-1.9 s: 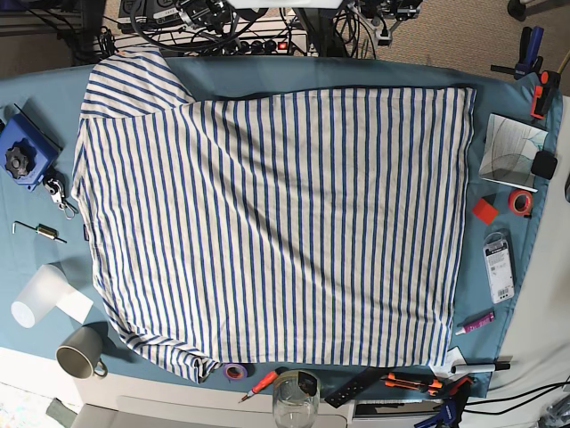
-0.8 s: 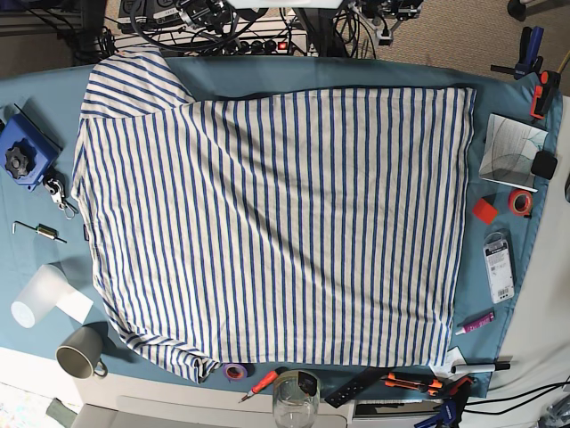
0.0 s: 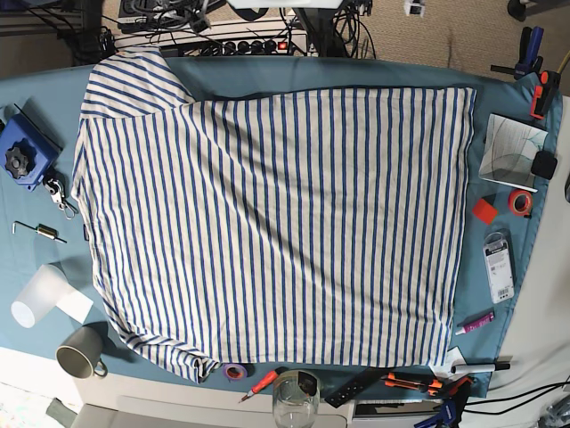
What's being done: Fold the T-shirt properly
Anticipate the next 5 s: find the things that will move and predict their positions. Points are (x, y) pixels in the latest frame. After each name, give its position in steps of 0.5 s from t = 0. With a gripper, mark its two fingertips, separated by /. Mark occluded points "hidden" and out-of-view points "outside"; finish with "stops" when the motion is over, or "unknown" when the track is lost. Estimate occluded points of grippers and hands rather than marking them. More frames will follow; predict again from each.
robot's left gripper: outside outside (429, 17)/(428, 17) (478, 66)/(477, 65) (487, 68)/(467, 66) (488, 71)/(468, 69) (489, 77)/(468, 74) (489, 77)/(468, 74) (489, 77)/(468, 74) (489, 77)/(468, 74) (491, 104)/(470, 102)
robot's right gripper: outside outside (170, 19)/(169, 19) (160, 62)/(159, 62) (148, 77)/(124, 84) (95, 105)/(70, 105) (107, 72)/(87, 72) (115, 70)/(96, 69) (101, 72)/(84, 69) (119, 79)/(105, 76) (123, 78)/(108, 75)

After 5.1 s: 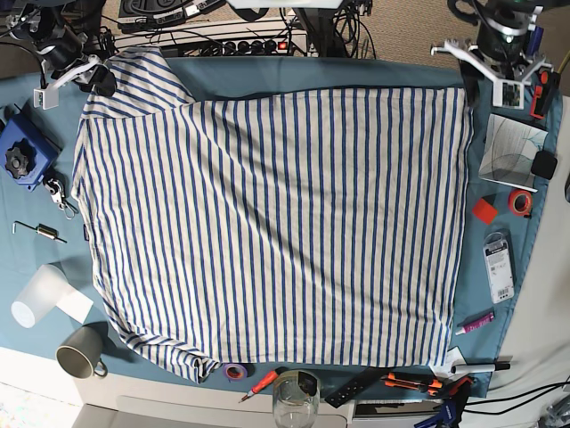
blue and white striped T-shirt: (270, 224) (270, 224) (270, 224) (268, 213) (266, 201) (264, 190) (264, 183) (265, 205) (263, 227) (261, 231) (261, 234)
robot's left gripper: (491, 111)/(471, 109) (473, 109)/(452, 108) (461, 107)/(458, 107) (456, 109)/(453, 109) (475, 101)/(472, 101) (486, 75)/(483, 75) (498, 82)/(495, 82) (503, 124)/(500, 123) (497, 151)/(494, 151) (480, 189)/(477, 189) (482, 221)/(479, 220)
robot's right gripper: (123, 78)/(108, 75) (123, 77)/(109, 74) (121, 76)/(111, 74) (103, 73)/(101, 73) (80, 73)/(79, 72) (71, 49)/(70, 48) (62, 61)/(60, 61) (40, 100)/(39, 100) (62, 151)/(61, 151) (72, 182)/(70, 182) (67, 192)/(65, 191)

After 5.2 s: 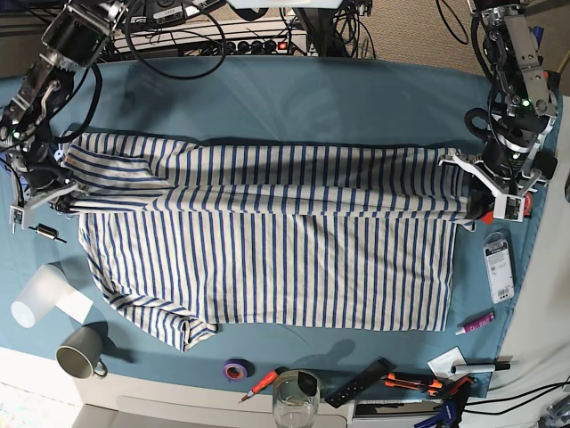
blue and white striped T-shirt: (261, 235) (260, 236) (260, 236) (259, 236) (259, 236) (259, 236) (259, 236) (259, 236) (259, 236) (259, 236) (260, 223)
robot's left gripper: (476, 219)/(473, 219) (472, 232)/(469, 232) (466, 239)/(457, 237) (468, 237)/(454, 235) (466, 215)/(446, 211) (467, 197)/(447, 195) (465, 194)/(446, 193) (464, 194)/(445, 193) (463, 195)/(445, 194) (451, 189)/(449, 189) (454, 168)/(452, 168)
robot's right gripper: (70, 199)/(68, 199) (81, 210)/(79, 209) (80, 210)/(79, 210) (86, 218)/(73, 215) (63, 224)/(43, 219) (68, 199)/(48, 194) (67, 188)/(48, 182) (72, 167)/(54, 160) (81, 150)/(71, 146) (73, 147)/(70, 146) (61, 146)/(59, 145)

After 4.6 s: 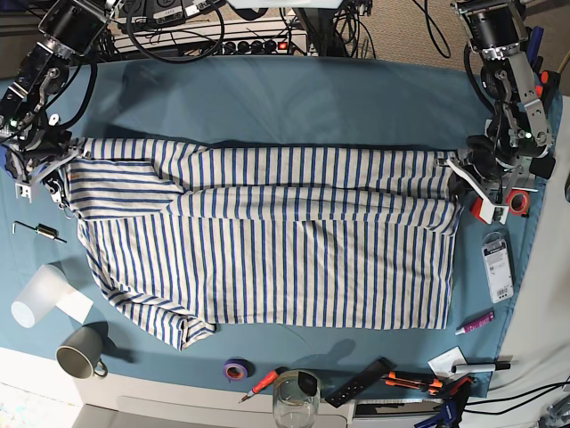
blue and white striped T-shirt: (259, 235) (260, 220) (263, 192) (265, 178) stops
robot's left gripper: (451, 187)/(449, 187) (463, 161)/(461, 161) (472, 125)/(471, 125) (477, 117)/(476, 117) (484, 117)/(469, 113) (496, 146)/(480, 142) (492, 151)/(476, 147) stops
robot's right gripper: (69, 151)/(66, 150) (59, 137)/(56, 136) (63, 104)/(61, 103) (61, 90)/(58, 89) (64, 90)/(53, 87) (23, 145)/(10, 142) (29, 201)/(14, 200) (67, 247)/(49, 254) (97, 258)/(82, 268) (121, 247)/(107, 257) (110, 242)/(96, 253)

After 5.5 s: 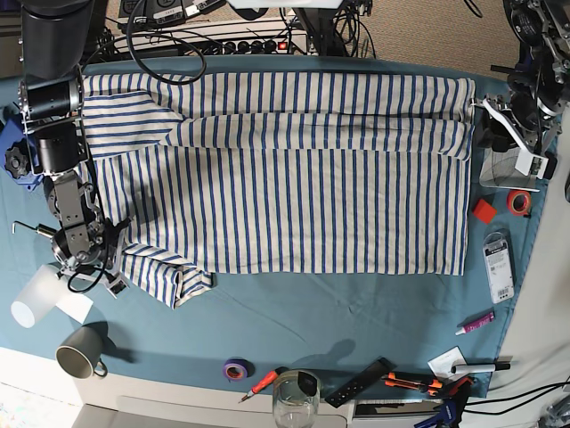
robot's right gripper: (109, 241)/(95, 251) (91, 241)/(91, 242) (76, 236)/(75, 236) (95, 196)/(85, 202) (126, 254)/(112, 261) (148, 233)/(134, 238) (139, 228)/(137, 229) (131, 255)/(129, 256) (131, 259)/(129, 259) (131, 259)/(129, 259) (134, 249)/(129, 251)

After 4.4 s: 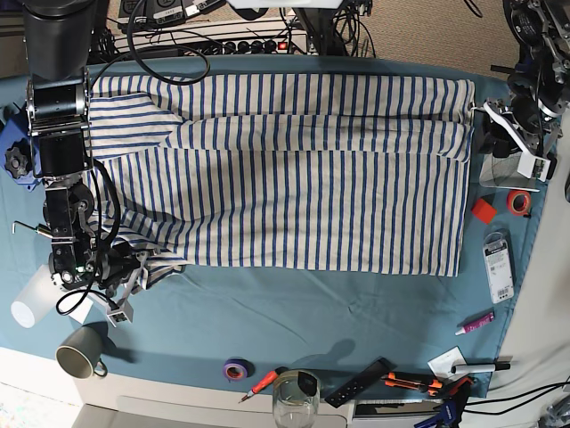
robot's left gripper: (493, 158)/(477, 154) (493, 158)/(477, 154) (494, 160)/(478, 156) (494, 168)/(477, 164) (468, 213)/(451, 207) (450, 280)/(427, 272) (454, 272)/(433, 267) (443, 269)/(427, 266) (436, 265)/(436, 265) (436, 285)/(435, 285) (456, 258)/(455, 258)
robot's right gripper: (131, 259)/(129, 259) (133, 252)/(128, 254) (127, 253)/(126, 254) (89, 270)/(88, 270) (74, 275)/(73, 275) (74, 271)/(73, 271) (74, 270)/(73, 270) (74, 270)/(73, 270) (75, 274)/(74, 274) (77, 284)/(76, 284) (71, 257)/(70, 257)

